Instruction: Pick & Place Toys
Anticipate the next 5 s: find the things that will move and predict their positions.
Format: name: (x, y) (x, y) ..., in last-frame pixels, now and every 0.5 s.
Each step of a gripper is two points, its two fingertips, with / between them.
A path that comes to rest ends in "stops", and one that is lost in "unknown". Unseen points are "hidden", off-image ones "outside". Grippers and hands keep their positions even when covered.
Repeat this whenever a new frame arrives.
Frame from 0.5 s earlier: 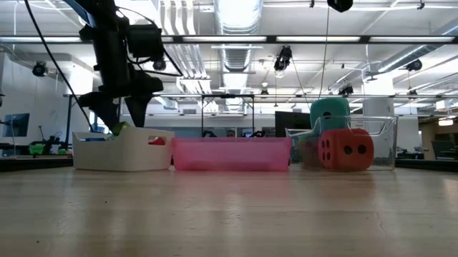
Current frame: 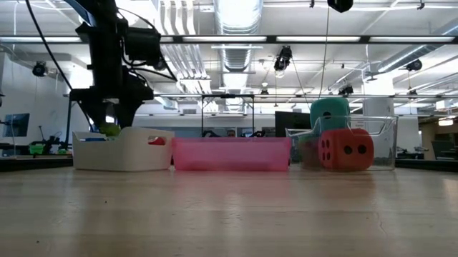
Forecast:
small green toy: (110, 131) (107, 137) (105, 142) stops
robot's left gripper: (105, 133)/(127, 135) (102, 144)/(122, 150) (100, 138)/(118, 145) (116, 111)/(133, 106) (147, 68)/(148, 67) (159, 8)/(159, 8) (137, 5)/(137, 5) (118, 13)/(118, 12) (109, 31)/(109, 30) (106, 58)/(106, 58) (116, 83)/(116, 83)
robot's right gripper: outside outside outside outside outside outside (336, 12)/(336, 13) outside/(357, 1) (362, 21)/(362, 21) (361, 40)/(360, 40) (360, 63)/(360, 64)

